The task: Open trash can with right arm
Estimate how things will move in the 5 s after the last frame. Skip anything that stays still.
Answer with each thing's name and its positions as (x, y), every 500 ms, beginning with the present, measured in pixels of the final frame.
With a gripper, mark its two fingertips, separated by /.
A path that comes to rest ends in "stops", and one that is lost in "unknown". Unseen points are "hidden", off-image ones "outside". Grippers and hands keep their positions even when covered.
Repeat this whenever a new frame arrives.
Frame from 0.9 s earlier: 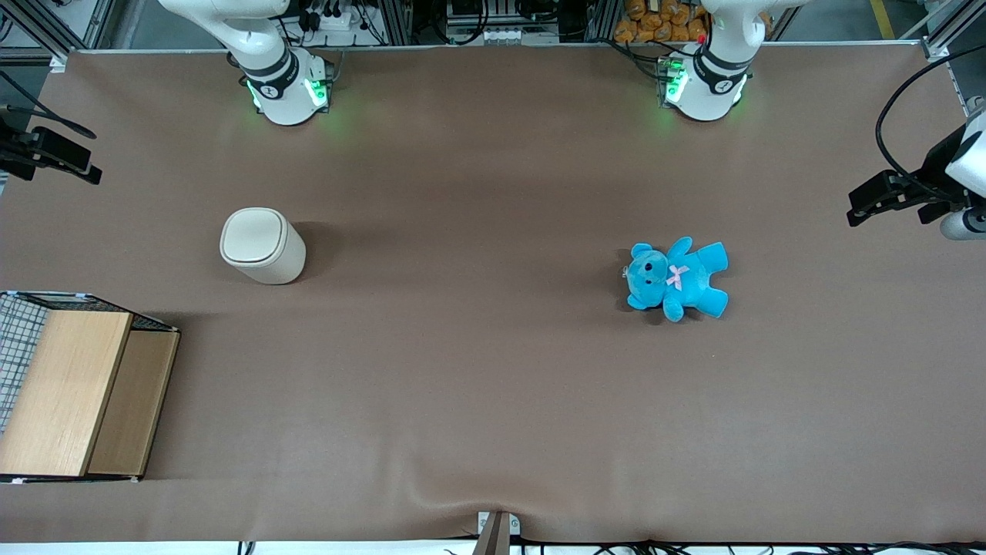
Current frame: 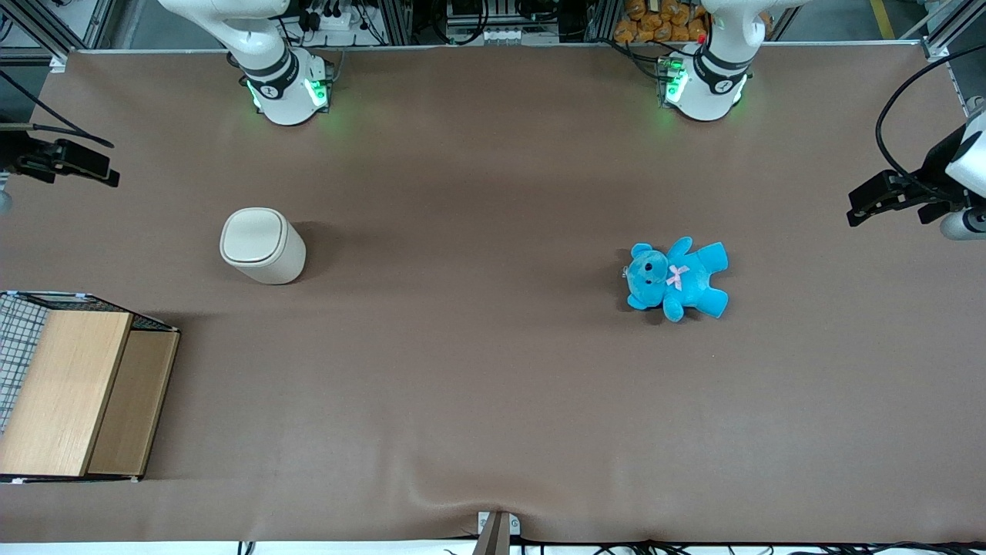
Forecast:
left gripper: (117, 185)/(119, 174) (151, 189)/(152, 179) (184, 203)/(184, 195) (207, 220)/(207, 210) (224, 234)/(224, 223) (232, 241)/(233, 231) (234, 242)/(236, 231) (231, 232)/(232, 222) (213, 224)/(213, 214) (188, 220)/(189, 210) (146, 217)/(149, 206)

